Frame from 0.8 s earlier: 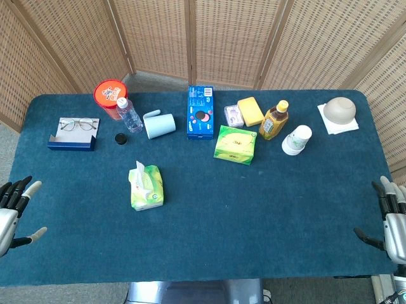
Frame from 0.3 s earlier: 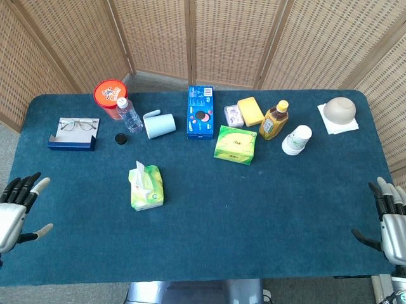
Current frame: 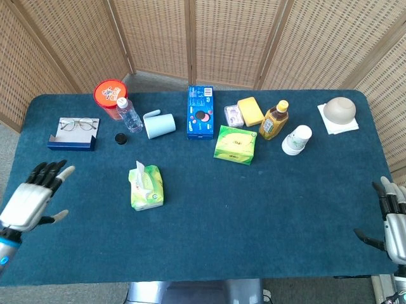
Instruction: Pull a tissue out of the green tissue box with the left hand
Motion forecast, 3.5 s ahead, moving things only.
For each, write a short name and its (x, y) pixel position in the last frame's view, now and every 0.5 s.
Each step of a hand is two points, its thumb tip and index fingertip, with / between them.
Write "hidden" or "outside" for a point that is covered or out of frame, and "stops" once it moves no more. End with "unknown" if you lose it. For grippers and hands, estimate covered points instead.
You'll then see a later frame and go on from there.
white tissue: (141, 178) (141, 178) (141, 178) (141, 178) (140, 176) (147, 203) (146, 235) (144, 226)
left robot hand: (67, 212)/(74, 167) (112, 185)/(128, 148) (130, 178)/(142, 158) (145, 174)/(152, 169) (136, 172)/(142, 167) (129, 201)/(135, 198) (131, 234)/(136, 231) (121, 232)/(130, 224)
right robot hand: (355, 230)/(372, 182) (359, 227)/(380, 181) (358, 227)/(379, 180) (358, 227)/(379, 180) (356, 227)/(375, 181) (351, 229)/(367, 183) (350, 229)/(365, 183) (349, 229)/(364, 183)

